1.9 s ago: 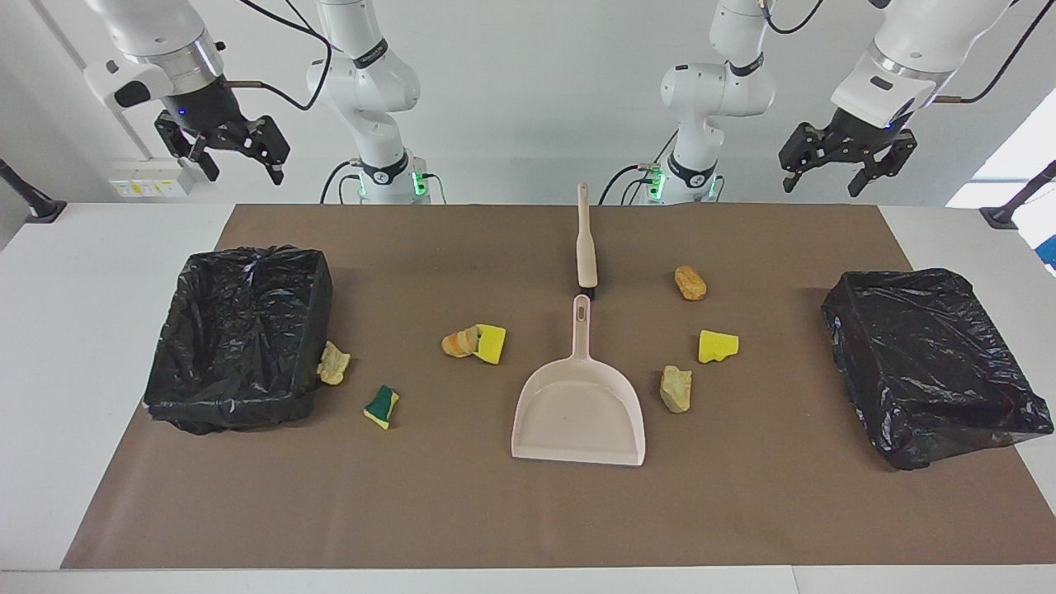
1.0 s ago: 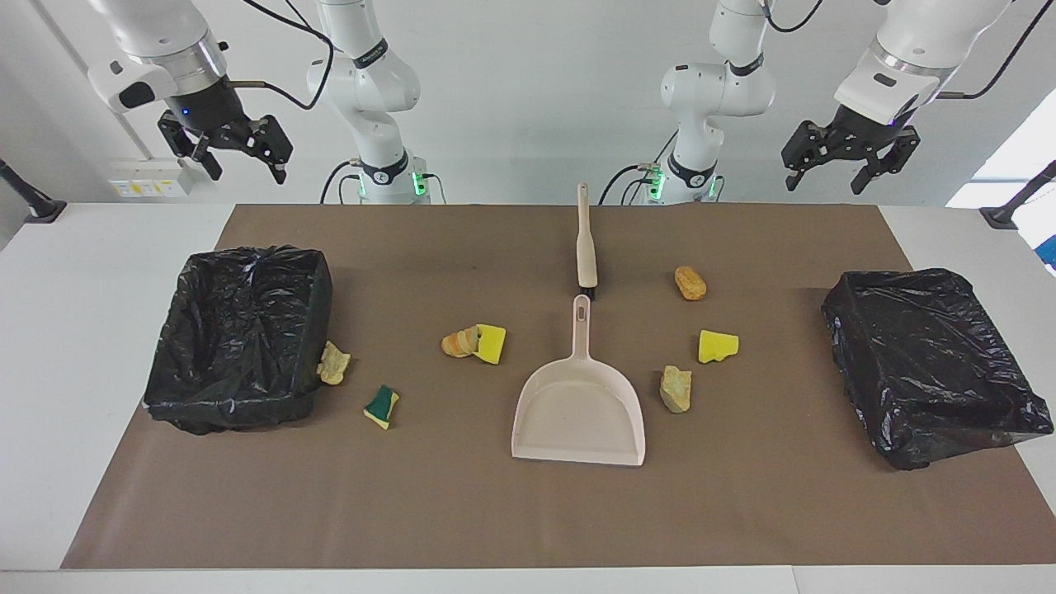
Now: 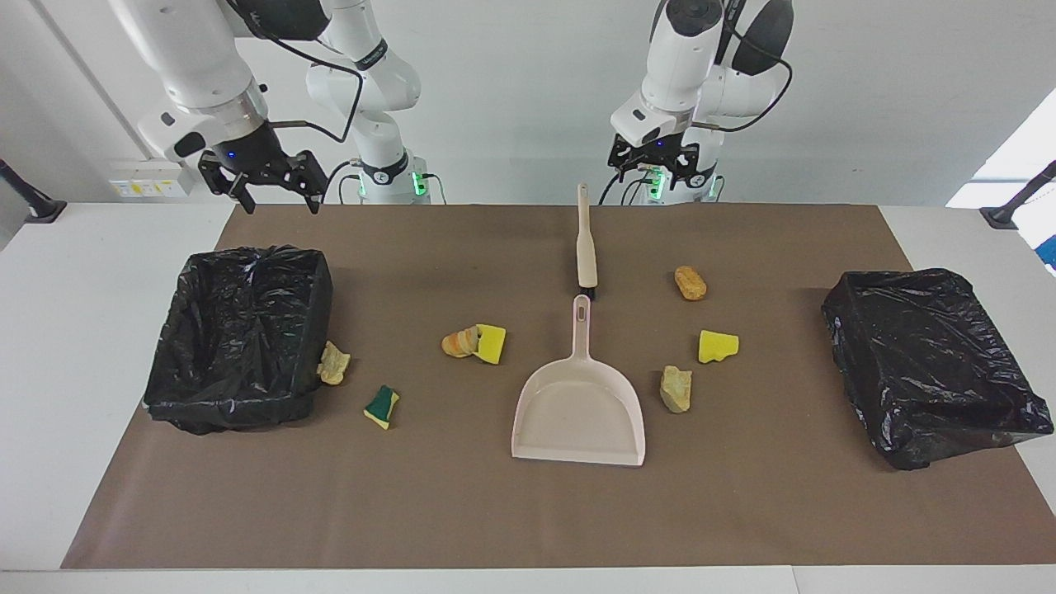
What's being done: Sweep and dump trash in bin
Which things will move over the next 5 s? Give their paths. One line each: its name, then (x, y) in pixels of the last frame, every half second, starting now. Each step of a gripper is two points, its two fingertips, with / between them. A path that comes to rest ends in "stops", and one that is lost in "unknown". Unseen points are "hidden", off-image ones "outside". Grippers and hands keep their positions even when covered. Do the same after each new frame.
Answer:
beige hand brush: (586, 248) (586, 248) (586, 248) (585, 248) (590, 253) (653, 269) (716, 278) (773, 302) (794, 325) (776, 371) (755, 394)
robot's left gripper: (625, 180)/(672, 186) (590, 203)/(631, 208) (571, 216)/(607, 220) (576, 223)/(595, 225) (578, 226)/(588, 227) (638, 240)/(649, 240) (693, 246)/(704, 245) (742, 273)/(753, 271) (774, 296)/(786, 296) (774, 336)/(787, 340) (774, 366)/(787, 374)
robot's right gripper: (253, 208)/(312, 208) (332, 294)/(386, 294) (433, 320)/(482, 325) (471, 321)/(519, 328) (470, 322)/(518, 330) (486, 322)/(534, 328) (537, 322)/(584, 326) (555, 324)/(600, 326) (561, 330)/(593, 331) (571, 330)/(586, 331) (569, 327)/(585, 327)

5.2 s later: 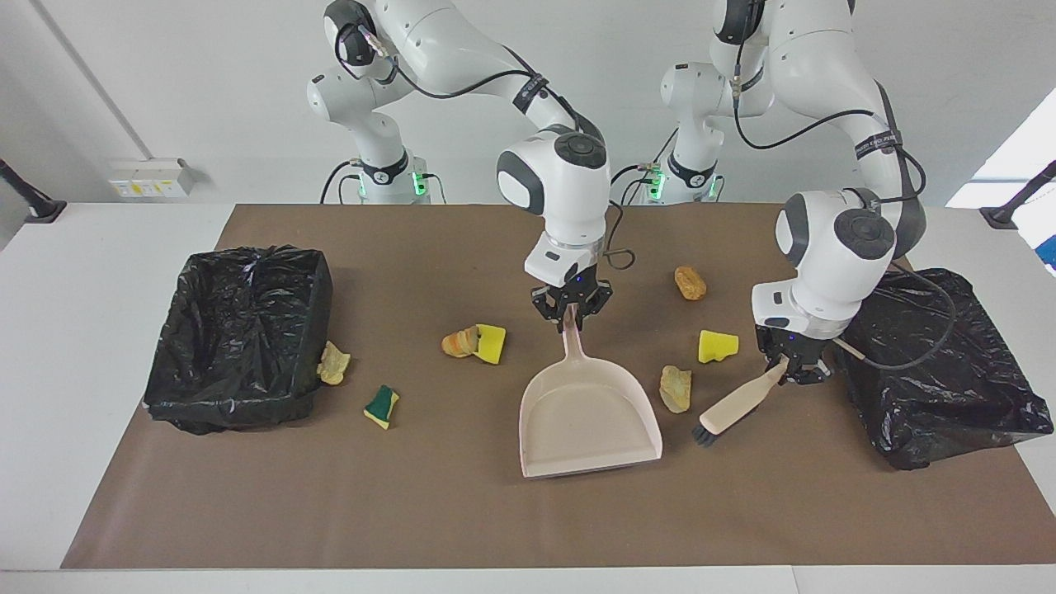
pink dustpan: (587, 406) (580, 392) (568, 371) (558, 347) (560, 340) stops
beige hand brush: (746, 398) (726, 396) (727, 372) (733, 329) (750, 309) (775, 316) (756, 323) (695, 317) (638, 305) (599, 291) (644, 262)
torn yellow sponge piece: (718, 345) (718, 345) (718, 345) (718, 345) (718, 345) (718, 345) (713, 346) (672, 345) (618, 335) (573, 323) (584, 323)
pale croissant chunk: (675, 388) (674, 386) (671, 365) (667, 348) (667, 348) (667, 348) (666, 348) (644, 345) (596, 337) (553, 325) (556, 327)
robot's left gripper: (771, 373)/(783, 382) (761, 387)/(767, 398) (761, 365)/(766, 377) (768, 317)/(773, 329) (774, 285)/(785, 293) (779, 279)/(792, 281) (750, 291)/(762, 291) (686, 285)/(698, 286) (629, 273)/(641, 274) (599, 258)/(610, 260) (635, 226)/(646, 226)
robot's right gripper: (561, 331)/(577, 329) (530, 321)/(544, 315) (499, 325)/(508, 313) (491, 322)/(495, 309) (497, 323)/(498, 309) (503, 329)/(503, 316) stops

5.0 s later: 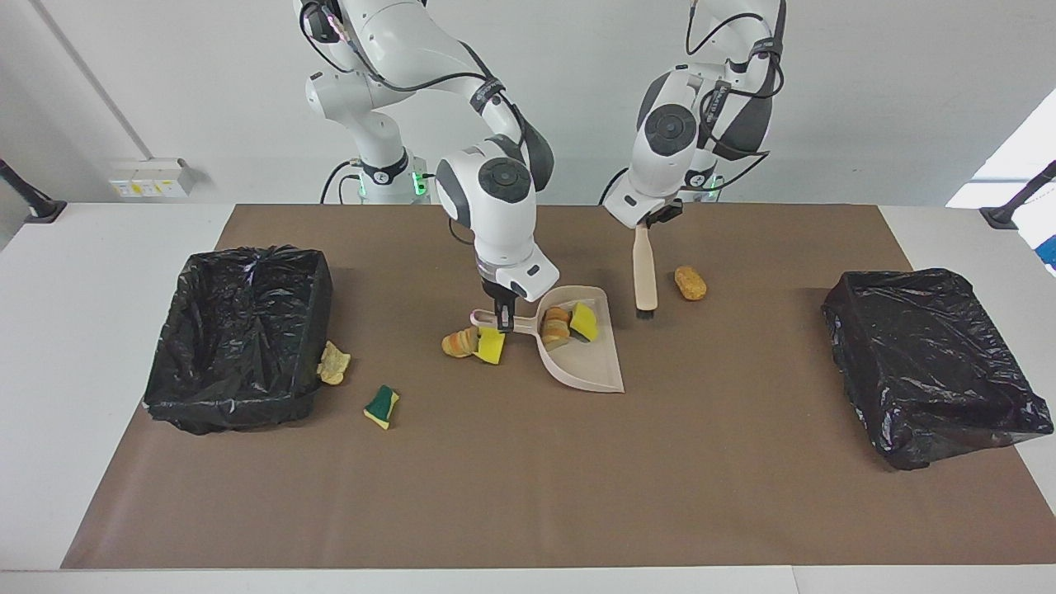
pink dustpan: (568, 338) (571, 338) (571, 338) (571, 338) (571, 338) (568, 339) (564, 341) (561, 343) (514, 347) (449, 351) (334, 328)
beige hand brush: (644, 262) (700, 239) (709, 251) (671, 283) (630, 308) (606, 310) (607, 303) (620, 288) (609, 259) (585, 226) (568, 219)
oval brown bread roll: (690, 282) (690, 282) (688, 283) (664, 301) (618, 339) (593, 349) (589, 349) (589, 350) (544, 354) (481, 359) (369, 336)
torn yellow sponge piece: (584, 323) (584, 323) (584, 323) (584, 323) (584, 323) (576, 325) (573, 325) (571, 327) (526, 329) (463, 330) (355, 308)
pale croissant chunk: (556, 327) (556, 330) (556, 330) (556, 330) (556, 330) (552, 332) (549, 334) (548, 337) (501, 340) (436, 343) (324, 324)
robot's left gripper: (635, 226)/(646, 226) (678, 206)/(689, 202) (678, 227)/(686, 222) (638, 267)/(646, 261) (601, 285)/(610, 281) (585, 282)/(596, 281) (592, 268)/(603, 268) (608, 259)/(619, 259) (622, 220)/(634, 219) (580, 192)/(591, 191) (554, 195)/(563, 194)
robot's right gripper: (504, 332)/(504, 319) (505, 337)/(504, 324) (505, 338)/(503, 325) (505, 338)/(504, 325) (505, 338)/(504, 325) (503, 338)/(502, 325) (498, 340)/(497, 327) (496, 342)/(495, 329) (474, 351)/(474, 337) (387, 353)/(388, 338) (242, 334)/(246, 319)

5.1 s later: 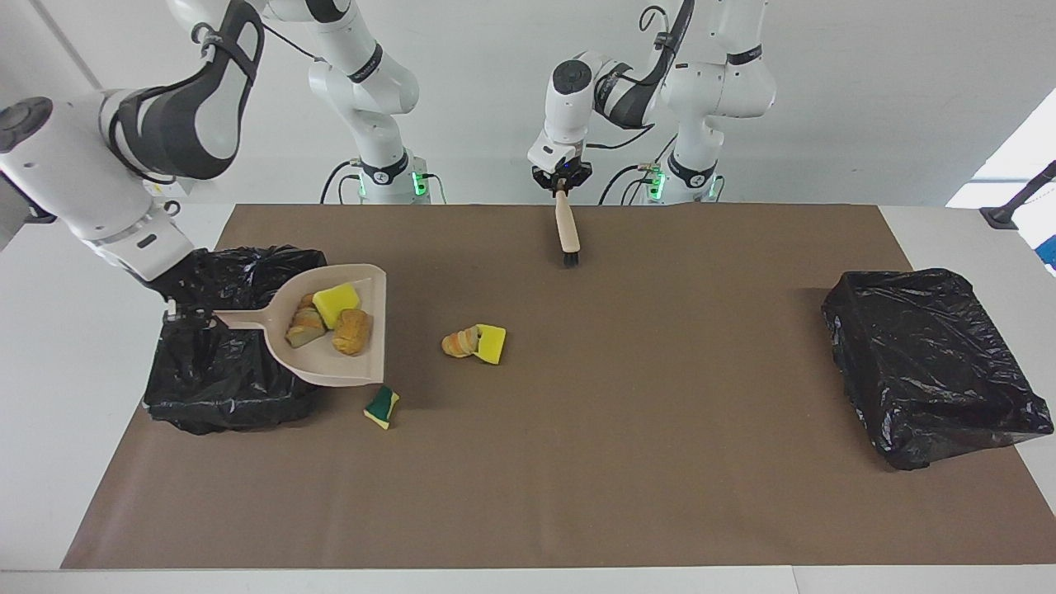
pink dustpan: (315, 323) (206, 309) (164, 303) (156, 266) (203, 269) (284, 288) (409, 343) (502, 391) (554, 403) (572, 403) (571, 404)
oval brown bread roll: (350, 332) (241, 321) (211, 327) (259, 323) hidden hidden (259, 323) stops
torn yellow sponge piece: (337, 304) (232, 291) (215, 297) (254, 294) hidden hidden (218, 305) stops
pale croissant chunk: (305, 320) (196, 303) (178, 301) (232, 304) (217, 325) (208, 338) stops
robot's left gripper: (553, 196)/(563, 195) (554, 197)/(563, 196) (548, 202)/(571, 202) (561, 209)/(601, 211) (629, 214)/(679, 216) (723, 187)/(779, 192) (754, 184)/(812, 188) (763, 184)/(822, 193) (770, 186)/(829, 195) stops
robot's right gripper: (222, 330)/(226, 315) (103, 299)/(110, 284) (59, 283)/(67, 267) (48, 237)/(55, 220) (59, 210)/(67, 194) (190, 244)/(201, 230) (341, 288)/(353, 276) (451, 327)/(465, 320) (543, 330)/(558, 328) (554, 332)/(581, 332) (554, 283)/(600, 284)

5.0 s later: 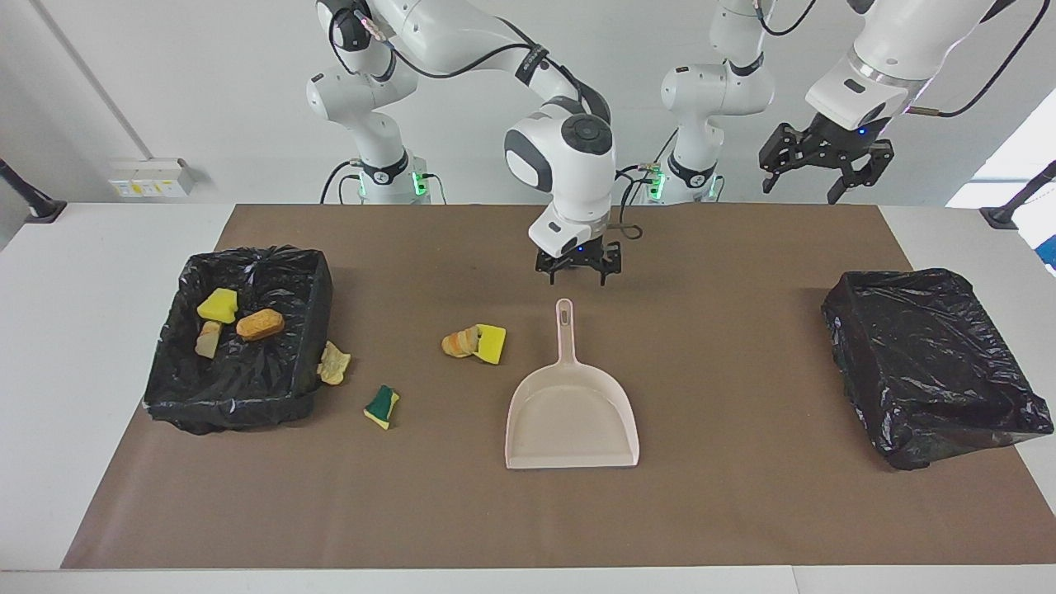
pink dustpan: (571, 404) (571, 404) (571, 404) (571, 404) (571, 404) (571, 404) (573, 405) (586, 414) (597, 378) (597, 347) (592, 331)
beige hand brush: hidden (566, 219) (566, 219) (566, 219) (566, 219) (560, 219) (543, 223) (491, 236) (404, 285) (345, 323) (368, 326)
robot's left gripper: (769, 189)/(830, 199) (748, 230)/(809, 242) (647, 287)/(701, 300) (576, 317)/(625, 325) (557, 336)/(604, 342) (549, 352)/(591, 355) (562, 358)/(579, 359) (590, 358)/(606, 362) (624, 323)/(638, 332) (637, 310)/(645, 323) (631, 289)/(637, 302)
robot's right gripper: (554, 283)/(600, 284) (556, 216)/(598, 217) (545, 193)/(583, 195) (544, 189)/(577, 191) (548, 188)/(574, 189) (556, 189)/(566, 189) (538, 189)/(549, 190) (484, 197)/(495, 197) (398, 245)/(410, 245) (337, 284)/(350, 284) (365, 287)/(377, 287)

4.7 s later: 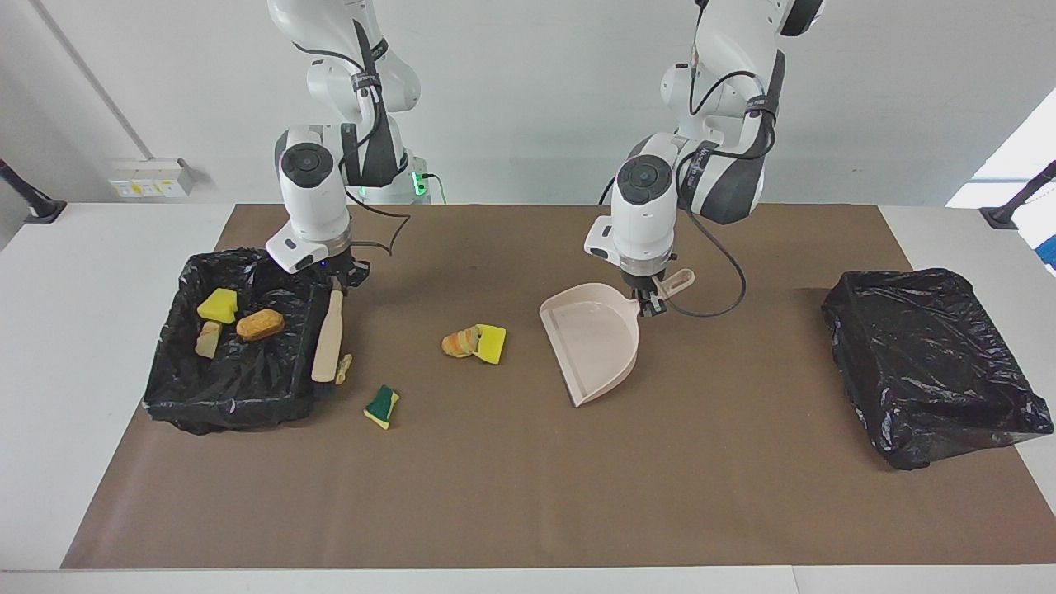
pink dustpan: (597, 337) (588, 327) (582, 320) (582, 320) (582, 320) (584, 320) (585, 321) (587, 322) (592, 325) stops
beige hand brush: (330, 335) (393, 320) (410, 319) (359, 344) (362, 355) (410, 350) (483, 329) (544, 309) (542, 293) (517, 289) (499, 297)
striped croissant piece: (460, 342) (460, 342) (460, 342) (460, 342) (460, 342) (472, 340) (529, 336) (590, 319) (602, 320) stops
square yellow sponge piece: (490, 343) (490, 343) (490, 343) (490, 343) (490, 343) (499, 345) (551, 347) (601, 338) (606, 340) stops
torn croissant piece: (337, 366) (363, 365) (380, 365) (380, 365) (385, 365) (430, 358) (505, 338) (570, 314) (582, 312) stops
green and yellow sponge piece: (381, 406) (389, 403) (394, 401) (394, 401) (400, 400) (444, 392) (518, 375) (577, 351) (578, 345) (539, 364) (535, 366)
robot's left gripper: (638, 301)/(644, 314) (627, 288)/(632, 300) (621, 288)/(626, 300) (622, 289)/(628, 301) (623, 289)/(628, 301) (625, 289)/(630, 300) (626, 289)/(632, 301) (627, 292)/(633, 304) (632, 300)/(636, 312) (639, 303)/(643, 315) (641, 302)/(646, 315)
robot's right gripper: (332, 292)/(345, 293) (403, 276)/(415, 276) (414, 269)/(427, 269) (344, 303)/(357, 301) (339, 318)/(352, 315) (392, 310)/(404, 307) (471, 289)/(482, 286) (532, 266)/(542, 263) (530, 251)/(541, 248) (500, 248)/(512, 245) (489, 255)/(501, 252)

